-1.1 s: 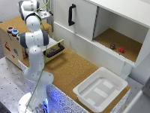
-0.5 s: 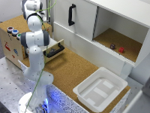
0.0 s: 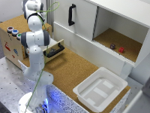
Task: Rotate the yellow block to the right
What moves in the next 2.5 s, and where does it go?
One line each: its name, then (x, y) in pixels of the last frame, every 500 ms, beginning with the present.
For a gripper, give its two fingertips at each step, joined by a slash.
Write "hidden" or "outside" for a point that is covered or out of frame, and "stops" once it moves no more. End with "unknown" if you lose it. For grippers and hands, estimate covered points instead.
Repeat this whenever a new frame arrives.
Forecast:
gripper: (38, 25)/(35, 24) (38, 26)/(35, 25) (38, 25)/(35, 24) (37, 23)/(30, 20) (35, 21)/(26, 19) (36, 20)/(28, 21)

